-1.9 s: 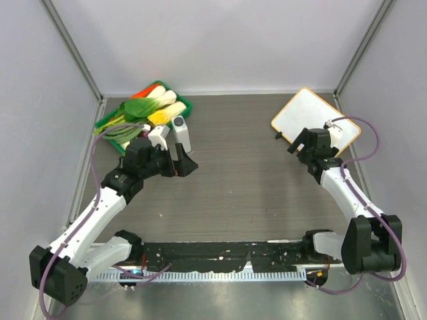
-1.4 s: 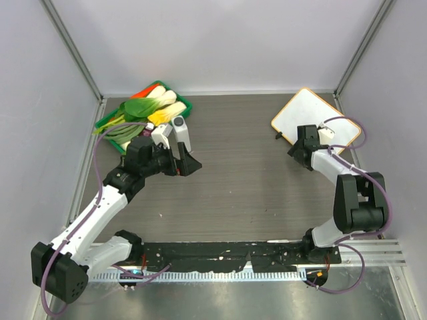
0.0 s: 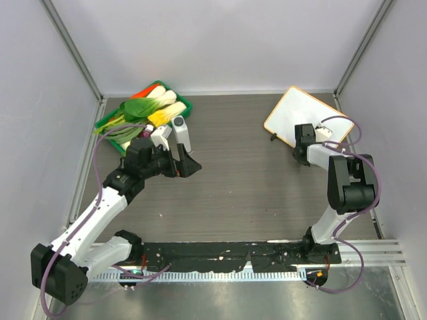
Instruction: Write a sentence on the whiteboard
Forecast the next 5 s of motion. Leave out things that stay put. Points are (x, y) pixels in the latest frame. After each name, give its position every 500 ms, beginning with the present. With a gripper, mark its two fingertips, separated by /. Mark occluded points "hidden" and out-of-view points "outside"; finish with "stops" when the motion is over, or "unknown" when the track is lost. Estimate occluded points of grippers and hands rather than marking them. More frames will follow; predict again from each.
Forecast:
orange-framed whiteboard: (308, 122) (277, 127) (250, 137) (236, 145) (233, 149) stops
robot's left gripper: (183, 164)/(200, 165) (182, 164)/(199, 165) (182, 165)/(199, 165) (182, 166)/(199, 166) (181, 167)/(199, 167) (181, 167)/(198, 167) (185, 169)/(202, 168) (197, 176)/(213, 178) (210, 184)/(227, 189) (227, 197)/(244, 207) (245, 213)/(260, 230)
robot's right gripper: (301, 158)/(304, 160) (280, 161)/(283, 163) (260, 170)/(264, 171) (250, 178)/(254, 178) (243, 184)/(262, 184) (241, 169)/(264, 168) (257, 154)/(279, 159) (266, 148)/(286, 156) (271, 148)/(291, 156) (276, 156)/(296, 165) (285, 162)/(304, 174)

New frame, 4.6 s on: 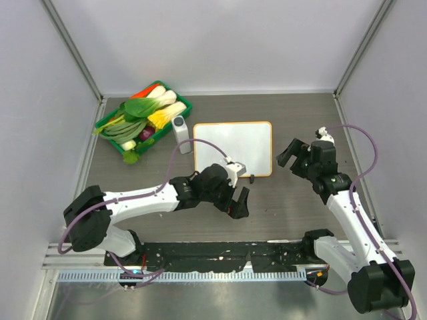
white marker with magenta cap: (285, 241) (285, 241) (285, 241) (285, 241) hidden (260, 207) (250, 178) (236, 156) (238, 153) stops
robot's left gripper: (231, 202)/(248, 214) (251, 217)/(265, 237) (263, 229)/(270, 248) (271, 234)/(275, 246) (275, 240)/(275, 240) (247, 215)/(247, 216) (234, 193)/(235, 193) (223, 171)/(223, 171) (223, 169)/(223, 169) (224, 172)/(225, 173) (224, 173)/(225, 173)
robot's right gripper: (278, 158)/(298, 168) (287, 165)/(306, 177) (287, 167)/(305, 181) (286, 168)/(304, 181) (285, 168)/(302, 181) (284, 163)/(302, 174) (280, 147)/(295, 156) (250, 151)/(260, 153) (229, 158)/(234, 158) (227, 162)/(229, 161) (227, 167)/(228, 167)

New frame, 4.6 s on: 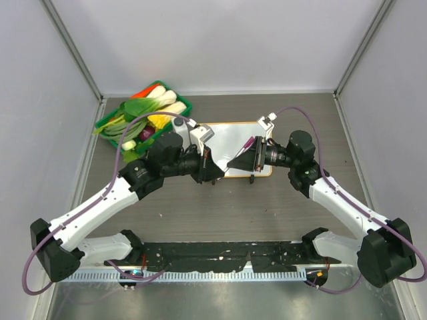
orange-framed whiteboard: (233, 149) (233, 149) (233, 149) (233, 149) (233, 149) (233, 149) (233, 149) (233, 149) (235, 150) (236, 156) (234, 172)
white marker with magenta cap: (240, 155) (240, 156) (240, 157) (241, 161) (249, 161) (260, 158) (264, 156) (265, 156) (267, 156) (268, 156) (269, 159)
robot's left gripper: (224, 173)/(224, 173) (224, 173)/(225, 174) (224, 175)/(224, 175) (208, 164)/(224, 175) (196, 167)/(215, 172) (190, 178)/(211, 181) (193, 185)/(213, 188) (200, 184)/(219, 187) (214, 182)/(216, 182) (214, 188)/(215, 189) (214, 208)/(216, 209)
robot's right gripper: (227, 165)/(229, 164) (227, 167)/(227, 167) (227, 167)/(227, 167) (229, 168)/(230, 168) (243, 163)/(245, 164) (254, 158)/(256, 159) (257, 158)/(259, 159) (259, 156)/(261, 158) (261, 157)/(263, 158) (263, 157)/(265, 158) (264, 160)/(266, 161)

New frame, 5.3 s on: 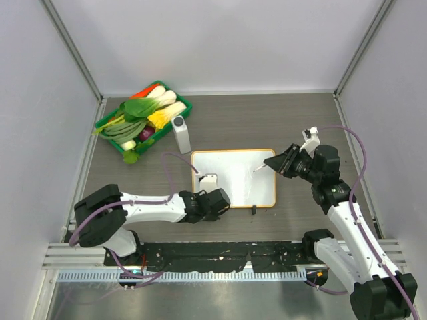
white marker with magenta cap: (270, 161) (270, 161) (270, 161) (270, 161) (268, 154) (266, 145) (265, 153) (265, 157) (259, 159) (256, 160) (254, 161)
robot's left gripper: (213, 214)/(215, 214) (203, 219)/(222, 219) (196, 212)/(219, 213) (196, 172)/(217, 170) (176, 169)/(192, 161) (182, 169)/(195, 163) (179, 178)/(193, 173) (180, 184)/(194, 177) (182, 182)/(195, 176) (187, 180)/(197, 175) (194, 174)/(200, 171)
robot's right gripper: (265, 161)/(267, 162) (266, 161)/(268, 162) (265, 162)/(268, 162) (264, 162)/(266, 162) (263, 153)/(265, 154) (260, 144)/(262, 145) (260, 151)/(262, 151) (259, 158)/(261, 158) (255, 160)/(257, 160) (250, 161)/(253, 161) (247, 163)/(249, 163)

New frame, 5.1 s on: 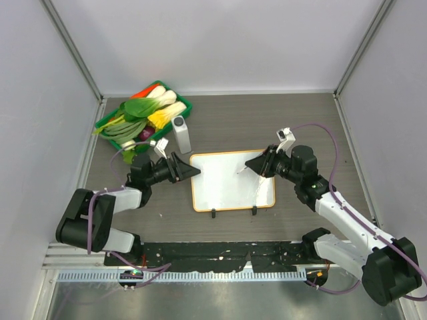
white marker with magenta cap: (253, 161) (250, 161) (248, 160) (245, 158) (244, 158) (244, 158) (243, 159) (243, 159) (244, 157) (243, 154) (242, 151)
robot's left gripper: (195, 172)/(200, 170) (200, 176)/(202, 176) (201, 176)/(202, 176) (200, 177)/(201, 178) (200, 178)/(201, 179) (199, 179)/(201, 179) (198, 179)/(200, 180) (191, 178)/(202, 179) (180, 171)/(195, 174) (176, 173)/(192, 176) (174, 174)/(191, 176)
robot's right gripper: (246, 163)/(248, 163) (243, 163)/(245, 162) (241, 162)/(243, 162) (237, 161)/(239, 160) (236, 162)/(238, 161) (236, 162)/(238, 161) (235, 162)/(238, 161) (236, 162)/(238, 161) (236, 161)/(238, 160) (235, 157)/(238, 157) (234, 156)/(236, 155)

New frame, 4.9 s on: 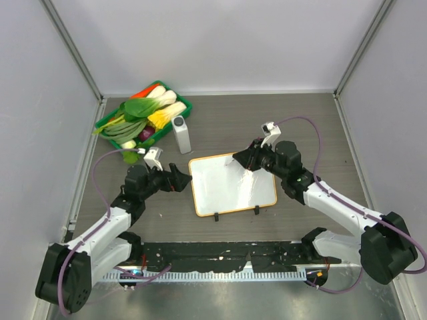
white marker with magenta cap: (242, 151) (242, 151) (242, 155) (243, 156) (244, 156) (244, 156) (245, 156) (248, 157) (253, 154) stops
robot's left gripper: (174, 174)/(191, 176) (175, 174)/(191, 176) (161, 163)/(181, 164) (150, 159)/(172, 160) (140, 154)/(163, 154) (134, 160)/(156, 159) (133, 157)/(155, 156) stops
robot's right gripper: (234, 156)/(236, 155) (234, 155)/(236, 155) (234, 159)/(237, 159) (235, 159)/(238, 159) (236, 160)/(238, 159) (236, 159)/(238, 159) (237, 159)/(239, 159) (240, 160)/(243, 160) (245, 157)/(248, 157) stops

